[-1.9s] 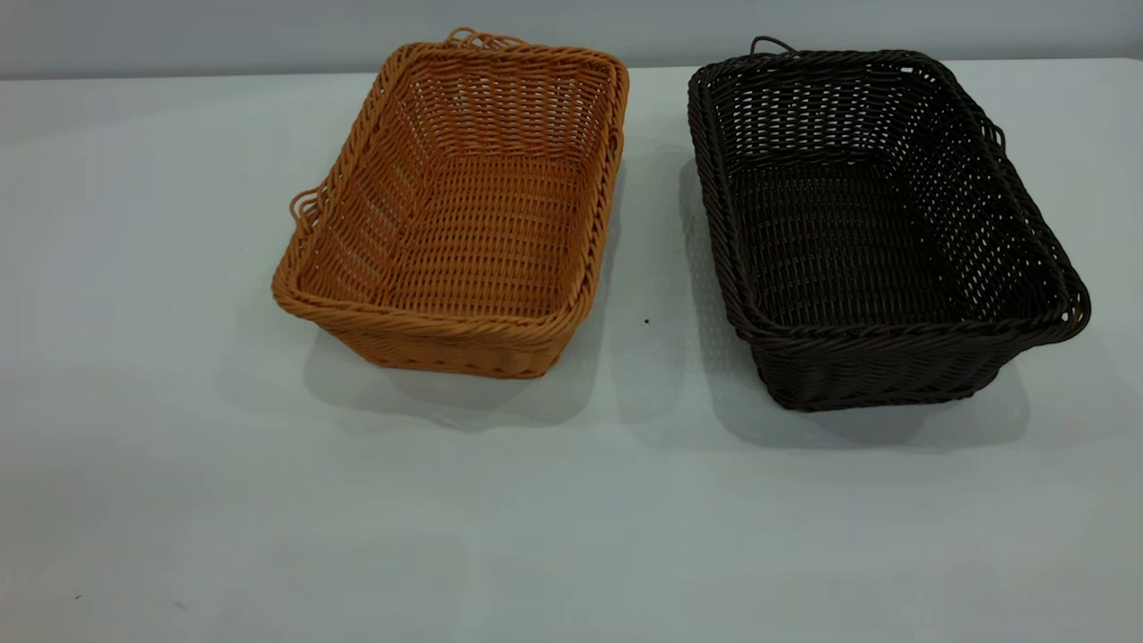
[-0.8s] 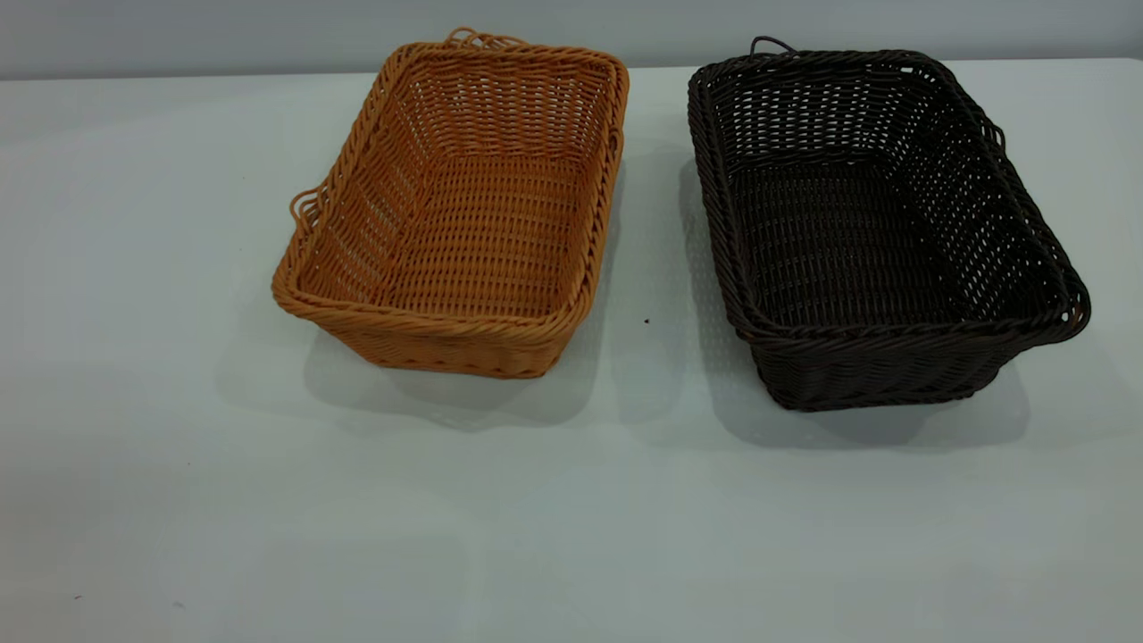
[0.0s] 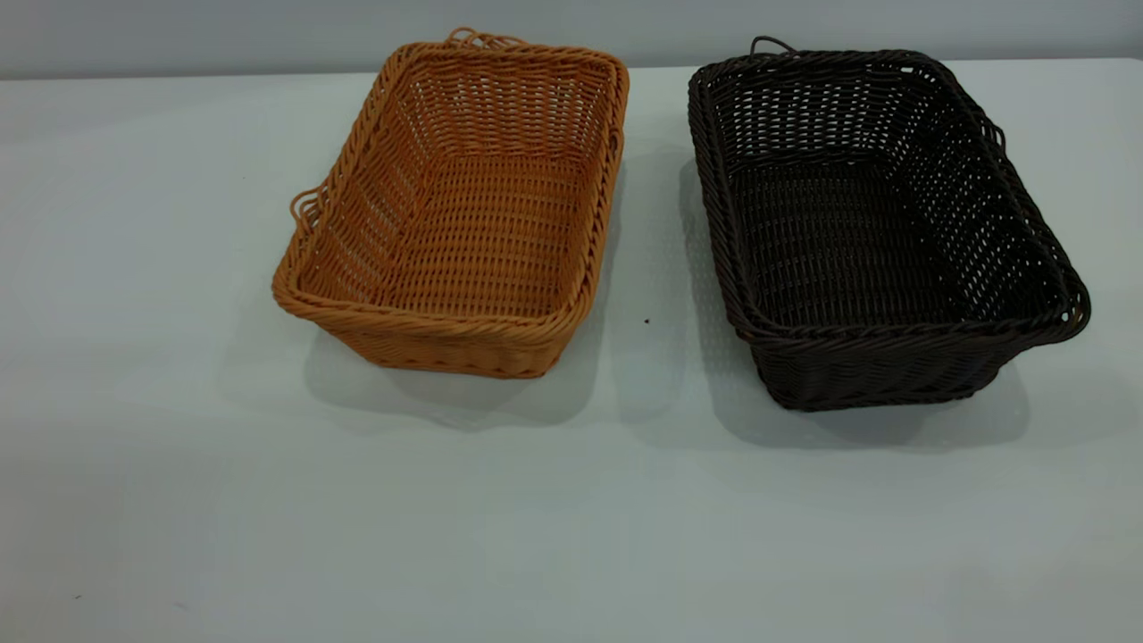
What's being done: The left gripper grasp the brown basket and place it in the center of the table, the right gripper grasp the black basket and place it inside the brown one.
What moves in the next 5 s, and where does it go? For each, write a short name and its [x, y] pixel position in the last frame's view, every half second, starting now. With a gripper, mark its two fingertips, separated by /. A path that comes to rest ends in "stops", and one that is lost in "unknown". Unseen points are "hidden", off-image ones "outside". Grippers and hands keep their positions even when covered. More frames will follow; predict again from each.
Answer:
brown wicker basket: [459, 209] [459, 209] [459, 209] [459, 209] [459, 209] [459, 209] [459, 209] [459, 209] [451, 217] [427, 236] [479, 270]
black wicker basket: [875, 229] [875, 229] [875, 229] [875, 229] [875, 229] [875, 229] [875, 229] [875, 229] [865, 220] [902, 117] [900, 28]
robot's left gripper: outside outside outside outside outside [6, 56]/[91, 61] [270, 111]/[336, 116] [342, 190]/[401, 195] [369, 187]/[381, 188] [342, 184]/[351, 187] [472, 172]/[474, 181]
robot's right gripper: outside outside [808, 293]/[904, 339] [727, 289]/[777, 379] [815, 313]/[854, 397] [876, 324]/[910, 406] [872, 329]/[903, 402] [884, 352]/[916, 422] [908, 377]/[913, 389] [1005, 217]/[1010, 228] [1037, 56]/[1045, 67]

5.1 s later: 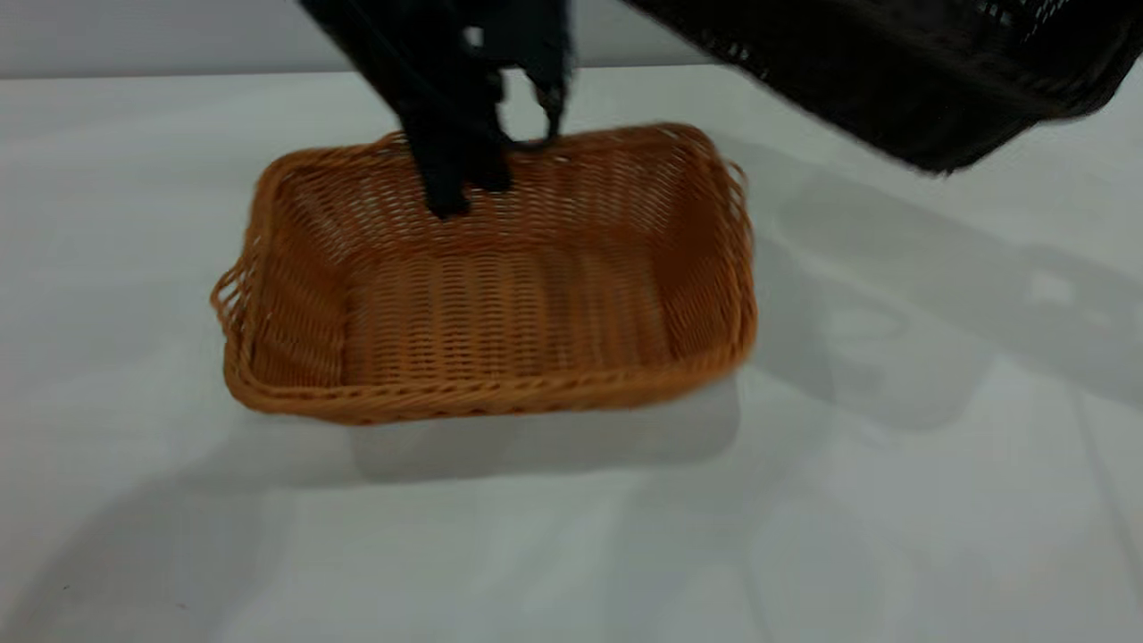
brown wicker basket: [493, 277] [518, 302] [524, 308] [526, 310] [527, 311] [535, 308] stops
black wicker basket: [893, 21] [949, 10] [936, 13] [914, 17] [523, 153] [539, 236] [542, 249] stops
robot's left gripper: [504, 175]/[504, 185] [561, 200]/[560, 210] [563, 115]/[567, 167] outside outside outside outside outside outside outside outside
robot's right gripper: [1055, 32]/[1063, 43] outside outside outside [765, 146]/[776, 151] [746, 237]/[761, 243] [731, 183]/[807, 204] outside outside outside outside

